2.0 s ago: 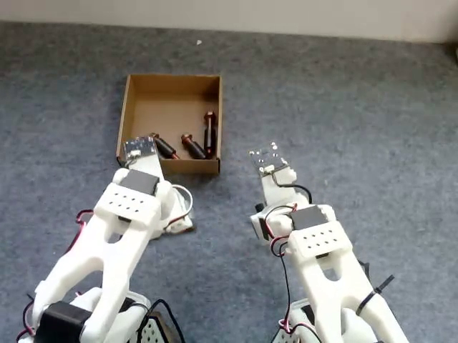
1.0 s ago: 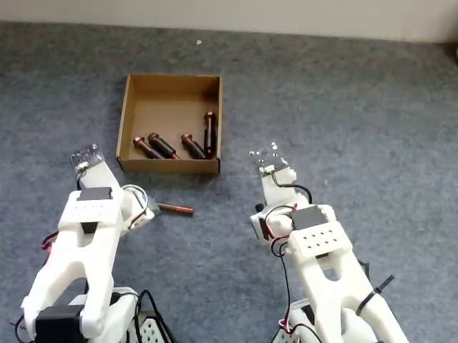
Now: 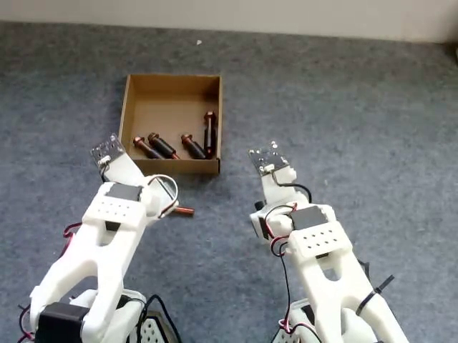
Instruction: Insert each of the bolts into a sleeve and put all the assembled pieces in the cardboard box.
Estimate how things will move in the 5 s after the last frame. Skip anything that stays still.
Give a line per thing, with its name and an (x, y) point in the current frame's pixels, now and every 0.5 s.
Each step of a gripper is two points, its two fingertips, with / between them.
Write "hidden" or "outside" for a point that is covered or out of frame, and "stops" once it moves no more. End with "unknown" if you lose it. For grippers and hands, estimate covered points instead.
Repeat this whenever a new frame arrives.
copper bolt: (170, 207) (170, 208) (162, 209) (158, 188) (156, 162) (172, 172) (173, 180) (188, 186) (203, 204) (220, 206) (212, 176)
black sleeve: (263, 213) (263, 213) (263, 213) (249, 212) (232, 212) (208, 219) (204, 210) (205, 211) (207, 211) (219, 204) (212, 175)
left gripper: (149, 216)/(170, 196) (153, 211)/(170, 200) (153, 207)/(163, 200) (151, 184)/(160, 179) (148, 157)/(160, 152) (163, 167)/(176, 162) (164, 175)/(177, 171) (179, 180)/(192, 177) (186, 198)/(211, 197) (161, 201)/(195, 193) (136, 197)/(159, 189)
right gripper: (258, 217)/(270, 209) (258, 217)/(270, 209) (258, 217)/(270, 209) (243, 218)/(257, 209) (225, 218)/(240, 208) (202, 225)/(215, 213) (198, 217)/(211, 204) (198, 217)/(211, 204) (200, 216)/(213, 204) (210, 207)/(225, 195) (203, 179)/(218, 168)

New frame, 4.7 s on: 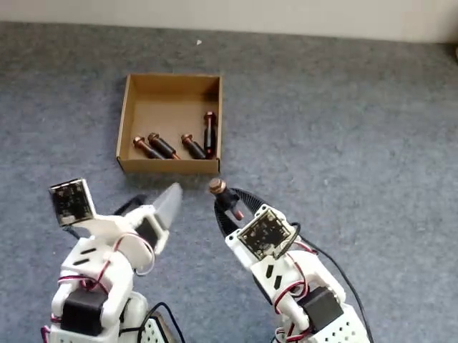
copper bolt: (227, 200) (203, 161) hidden hidden (196, 139) stops
black sleeve: (227, 199) (203, 160) hidden hidden (193, 134) stops
left gripper: (143, 197)/(177, 183) (131, 197)/(147, 193) (127, 196)/(135, 197) (127, 196)/(135, 197) (127, 196)/(135, 197) (126, 195)/(134, 196) (125, 194)/(132, 194) (127, 203)/(134, 204) (122, 237)/(130, 237) (121, 241)/(129, 242) (121, 241)/(129, 242)
right gripper: (217, 202)/(233, 190) (193, 164)/(209, 153) (183, 136)/(198, 127) (191, 134)/(206, 126) (205, 146)/(221, 136) (243, 186)/(253, 180) (256, 194)/(263, 193) (273, 206)/(279, 204) (288, 242)/(295, 242) stops

